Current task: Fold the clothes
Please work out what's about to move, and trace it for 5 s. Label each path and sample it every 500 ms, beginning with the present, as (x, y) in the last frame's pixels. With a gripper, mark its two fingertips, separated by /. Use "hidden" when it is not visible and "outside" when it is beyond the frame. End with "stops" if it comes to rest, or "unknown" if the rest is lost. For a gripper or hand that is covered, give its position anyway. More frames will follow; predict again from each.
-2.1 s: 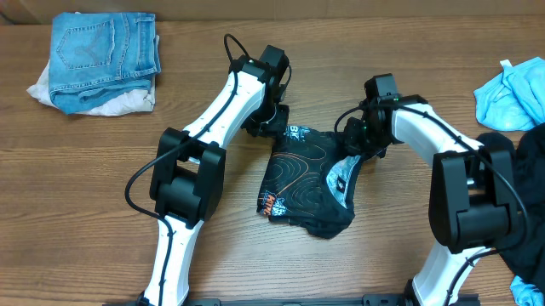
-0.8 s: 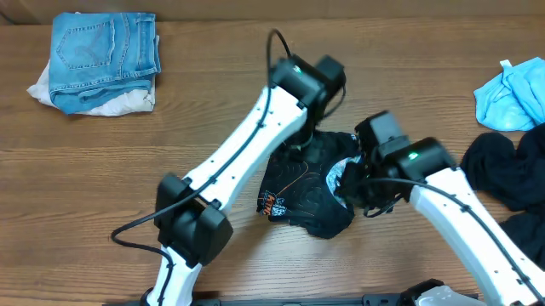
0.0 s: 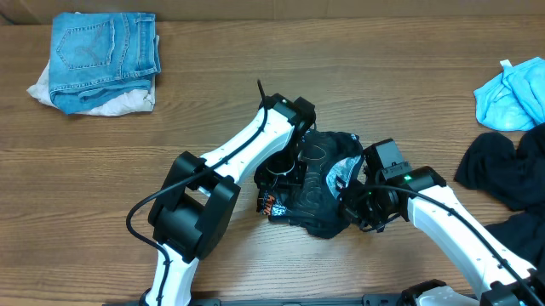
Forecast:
black printed jersey: (310, 180) (310, 180) (310, 181) (305, 182) (302, 182) (302, 182) (302, 182) (309, 184) (301, 163) (279, 128) (239, 90)
robot's left gripper: (284, 200)/(284, 200) (283, 209)/(284, 209) (268, 205)/(268, 205) (253, 202)/(253, 202) (226, 161)/(266, 161) (242, 155)/(278, 158) (254, 165)/(284, 166) (284, 173)/(285, 173) (287, 160)/(287, 160) (247, 110)/(248, 110) (210, 73)/(211, 73)
robot's right gripper: (340, 217)/(340, 217) (334, 226)/(334, 226) (340, 233)/(340, 233) (349, 243)/(349, 243) (346, 189)/(381, 211) (365, 173)/(396, 198) (362, 174)/(391, 197) (359, 172)/(386, 196) (359, 172)/(386, 196) (359, 174)/(386, 198) (359, 179)/(386, 204)

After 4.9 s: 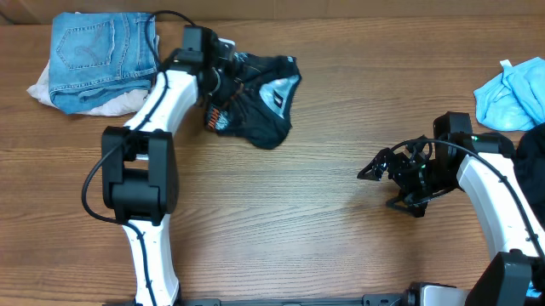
black printed jersey: (253, 99) (200, 63) (173, 42) (130, 46) (87, 72) (80, 73) (74, 74) (68, 75) (68, 75) (70, 75) (75, 69)
robot's left gripper: (224, 83)/(224, 83) (180, 39)/(181, 39) (154, 7)/(155, 7) (87, 22)/(88, 22) (23, 53)/(64, 40) (74, 62)/(102, 48) (117, 72)/(150, 68) (99, 88)/(134, 89) (94, 78)/(124, 86) (113, 89)/(116, 90) (114, 76)/(114, 76)

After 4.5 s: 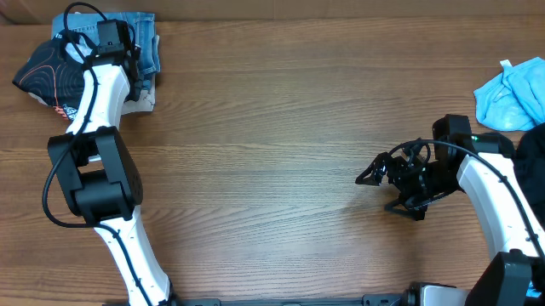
black printed jersey: (70, 75) (75, 69) (81, 63) (86, 58) (92, 59) (97, 59) stops
robot's left gripper: (113, 89)/(116, 90) (114, 76)/(114, 76) (133, 52)/(133, 52) (157, 32)/(166, 30) (150, 45)/(181, 37) (59, 9)/outside (26, 65)/(57, 49) (30, 69)/(59, 57) (49, 70)/(53, 69) (35, 42)/(35, 42) (30, 64)/(63, 50)

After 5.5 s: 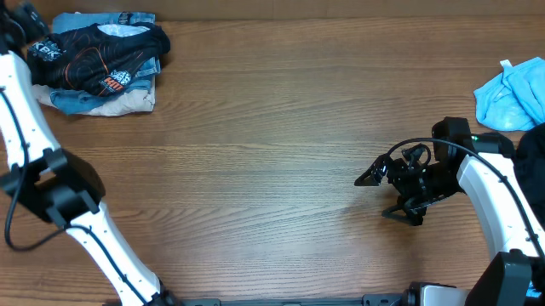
robot's left gripper: outside/(28, 13) (52, 37)/(72, 27) (75, 69)/(99, 57) (57, 47)/(87, 30) (84, 62)/(108, 50) (110, 88)/(128, 76) (104, 76)/(125, 61) (54, 25)/(65, 17) (68, 56)/(80, 49) (40, 33)/(78, 13) outside
robot's right gripper: (356, 186)/(383, 213) (356, 186)/(383, 213) (356, 187)/(383, 213) (356, 187)/(383, 214) (356, 186)/(383, 211) (356, 186)/(383, 211) (355, 187)/(383, 212) (355, 187)/(383, 212) (355, 186)/(383, 211) (356, 183)/(383, 206) (367, 162)/(397, 183)

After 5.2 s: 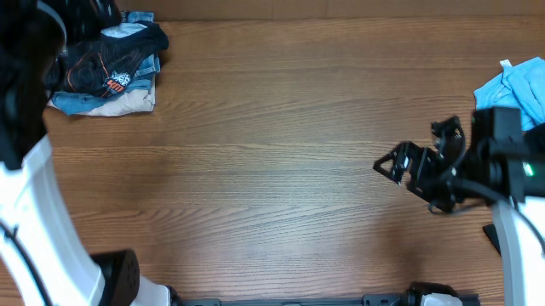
robot's left gripper: (39, 4)/outside (46, 101)/(118, 88) (60, 262)/(144, 273) (127, 237)/(184, 244) (146, 224)/(194, 223) (149, 229)/(195, 228) (153, 241)/(198, 239) stops
robot's right gripper: (375, 169)/(408, 187) (394, 208)/(435, 213) (407, 220)/(451, 228) (416, 207)/(458, 218) (417, 201)/(458, 212) (414, 208)/(455, 221) (412, 212)/(453, 226) (415, 182)/(458, 189) (392, 172)/(435, 166) stops

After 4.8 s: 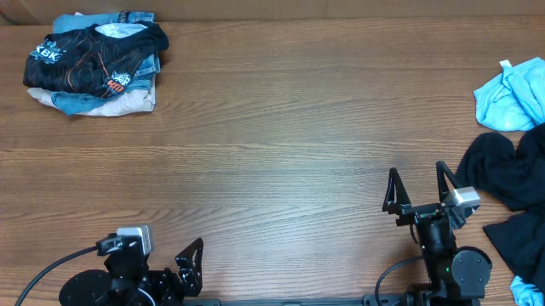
robot's left gripper: (153, 242)/(199, 239) (153, 242)/(199, 239) (153, 242)/(199, 239) (153, 242)/(199, 239) (153, 242)/(199, 239) (148, 197)/(193, 199) (156, 178)/(198, 180) (147, 183)/(187, 176) (140, 184)/(181, 176) stops

